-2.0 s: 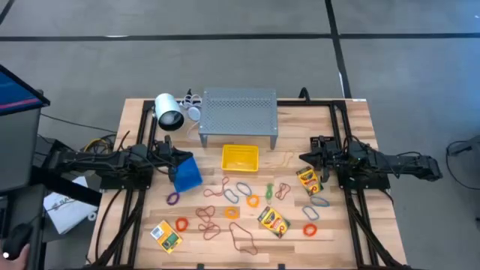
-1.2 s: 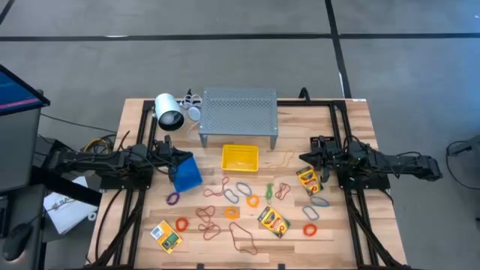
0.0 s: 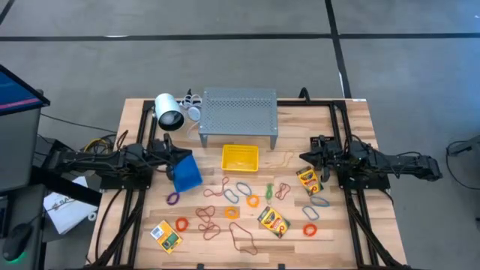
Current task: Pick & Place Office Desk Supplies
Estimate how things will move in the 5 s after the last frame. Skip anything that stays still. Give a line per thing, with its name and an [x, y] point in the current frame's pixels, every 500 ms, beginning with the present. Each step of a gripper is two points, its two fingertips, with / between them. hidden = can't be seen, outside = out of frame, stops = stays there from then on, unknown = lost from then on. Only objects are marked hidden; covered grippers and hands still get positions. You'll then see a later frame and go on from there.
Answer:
robot's right gripper: [299, 156]/[299, 156] [300, 154]/[300, 154] [300, 153]/[300, 153] [300, 155]/[300, 155] [303, 154]/[303, 154] [296, 158]/[296, 158] [289, 180]/[289, 180] [284, 196]/[284, 194] [280, 189]/[280, 182] [283, 193]/[283, 185] [283, 188]/[283, 187]

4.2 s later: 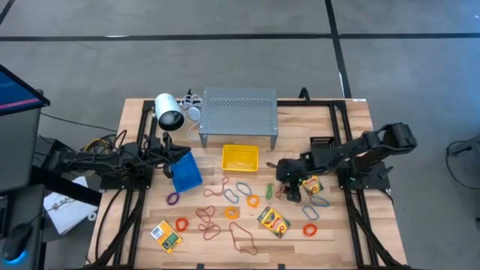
red rubber band: [283, 191] [282, 190] [283, 188] [287, 179] [295, 161] [317, 153] [327, 151] [323, 150] hidden hidden hidden
robot's right gripper: [283, 193]/[283, 184] [283, 191]/[283, 185] [283, 185]/[283, 185] [287, 170]/[287, 170] [303, 154]/[303, 154] [320, 140]/[320, 140] [335, 150]/[335, 150] [332, 158]/[332, 158] [327, 164]/[327, 164] [325, 166]/[327, 164] [321, 164]/[328, 158]

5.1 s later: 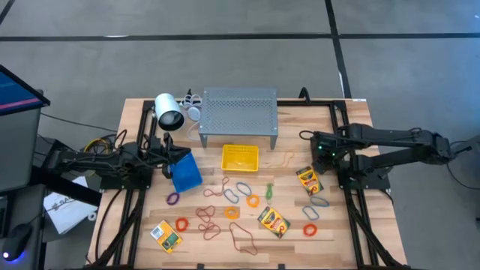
green rubber band: [269, 193] [269, 193] [269, 193] [269, 193] [269, 193] [269, 193] [269, 193] [269, 193] [267, 190] [259, 177] [246, 165]
robot's right gripper: [321, 164]/[328, 158] [308, 159]/[312, 155] [291, 163]/[292, 159] [282, 179]/[282, 173] [275, 186]/[273, 181] [272, 193]/[268, 184] [273, 195]/[268, 187] [271, 192]/[268, 187] [270, 189]/[270, 189] [266, 179]/[266, 179] [248, 161]/[248, 161]

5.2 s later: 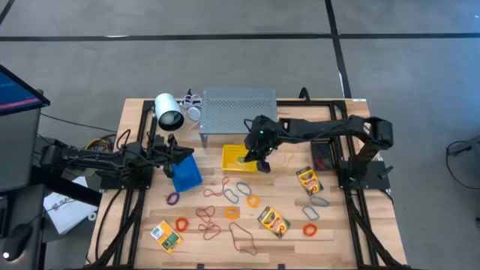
robot's left gripper: [195, 150]/[195, 151] [195, 151]/[195, 151] [196, 151]/[196, 151] [196, 151]/[196, 151] [196, 152]/[196, 152] [196, 152]/[196, 153] [196, 154]/[196, 154] [196, 154]/[196, 154] [196, 154]/[196, 154] [200, 159]/[200, 159] [215, 180]/[215, 180]
robot's right gripper: [245, 162]/[245, 162] [242, 162]/[242, 162] [245, 161]/[245, 161] [248, 163]/[248, 163] [247, 167]/[246, 163] [247, 169]/[247, 165] [248, 170]/[247, 161] [248, 171]/[247, 162] [243, 165]/[243, 164] [251, 151]/[251, 151] [274, 149]/[274, 149]

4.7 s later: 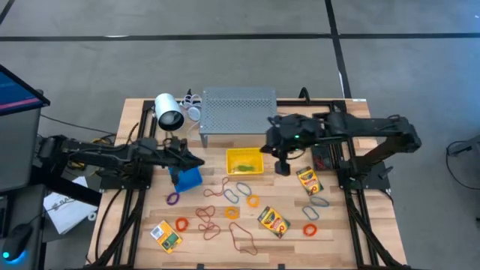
robot's left gripper: [206, 164]/[206, 165] [220, 183]/[220, 183] [221, 180]/[221, 181] [227, 193]/[226, 195] [231, 205]/[230, 209] [228, 202]/[226, 206] [235, 204]/[233, 208] [236, 203]/[231, 211] [239, 207]/[231, 215] stops
robot's right gripper: [261, 150]/[261, 150] [280, 145]/[280, 145] [301, 146]/[301, 146] [299, 149]/[299, 149] [299, 149]/[299, 149] [299, 150]/[299, 150] [297, 152]/[297, 152] stops

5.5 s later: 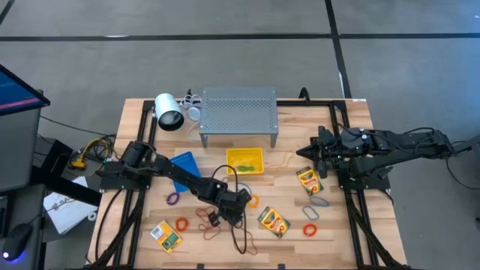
orange hair tie: hidden hidden [250, 160] [247, 161] [242, 161] [239, 161] [238, 163] stops
robot's left gripper: [238, 216]/[236, 218] [242, 217]/[241, 217] [254, 181]/[254, 182] [242, 156]/[242, 156] [241, 159]/[241, 159] [237, 158]/[237, 158] [236, 162]/[236, 162] [235, 162]/[237, 166] [240, 159]/[242, 165] [233, 165]/[233, 171] [238, 181]/[237, 187]
robot's right gripper: [296, 153]/[296, 153] [296, 154]/[296, 154] [296, 154]/[296, 154] [296, 154]/[296, 154] [296, 154]/[296, 154] [296, 154]/[296, 154] [296, 154]/[296, 154] [296, 155]/[296, 155] [296, 155]/[296, 155] [295, 162]/[295, 162] [291, 180]/[291, 180]

